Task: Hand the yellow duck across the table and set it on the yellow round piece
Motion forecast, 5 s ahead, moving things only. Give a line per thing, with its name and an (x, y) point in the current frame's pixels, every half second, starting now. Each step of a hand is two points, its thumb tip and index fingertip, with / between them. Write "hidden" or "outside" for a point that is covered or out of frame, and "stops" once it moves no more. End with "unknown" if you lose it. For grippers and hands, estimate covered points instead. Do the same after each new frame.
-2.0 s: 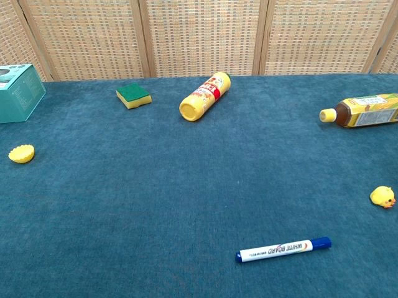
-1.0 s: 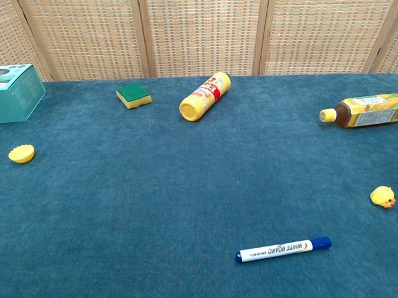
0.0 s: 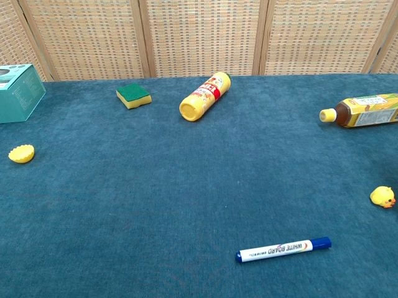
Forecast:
yellow toy duck: (382, 197) (382, 197) (382, 197) (382, 197) (382, 197) (377, 195) (363, 185) (319, 168) (237, 163) (182, 166) (164, 170)
right robot hand: outside (397, 194)/(394, 163) (397, 201)/(388, 174) (396, 205)/(384, 181) (392, 206)/(380, 184) (384, 203)/(374, 183) (369, 194)/(360, 173) (324, 177)/(316, 158) (241, 171)/(235, 154) (184, 174)/(180, 158) (171, 178)/(165, 156)

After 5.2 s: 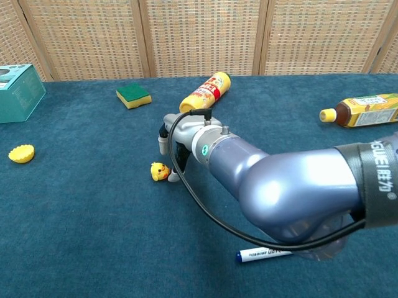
yellow toy duck: (160, 171) (164, 174) (164, 174) (164, 174) (164, 174) (164, 174) (164, 174) (164, 174) (164, 175) (163, 178) (165, 183)
left robot hand: outside outside outside outside (29, 131)/(50, 77) (90, 155)/(121, 118) (130, 168)/(149, 144) (143, 176)/(160, 154) (152, 181)/(167, 162) (152, 186)/(164, 169) (152, 189)/(162, 174)
right robot hand: (170, 179)/(164, 153) (205, 168)/(193, 132) outside outside outside outside outside outside outside outside outside

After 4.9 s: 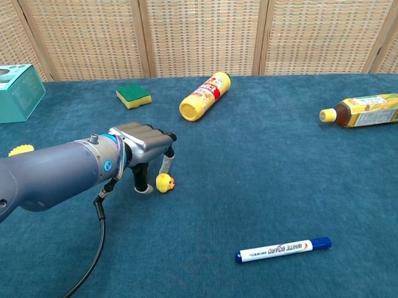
yellow toy duck: (165, 183) (165, 183) (164, 182) (162, 180) (124, 130) (57, 123) (29, 130) (16, 138) (12, 146) (20, 151) (20, 151)
left robot hand: (152, 189)/(162, 174) (155, 189)/(168, 173) (158, 188)/(170, 173) (159, 188)/(169, 175) (120, 137)/(131, 126) (53, 130)/(63, 119) (26, 136)/(35, 125) (13, 144)/(23, 134) (8, 149)/(19, 138) (17, 149)/(33, 130) (24, 135)/(47, 96)

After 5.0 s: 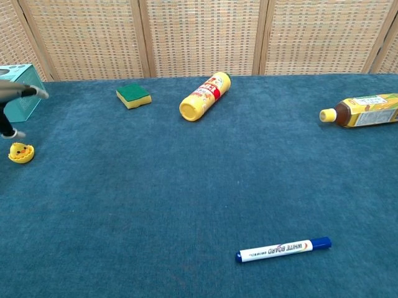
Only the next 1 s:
left robot hand: (24, 135)/(47, 96) (28, 96)/(49, 31) outside

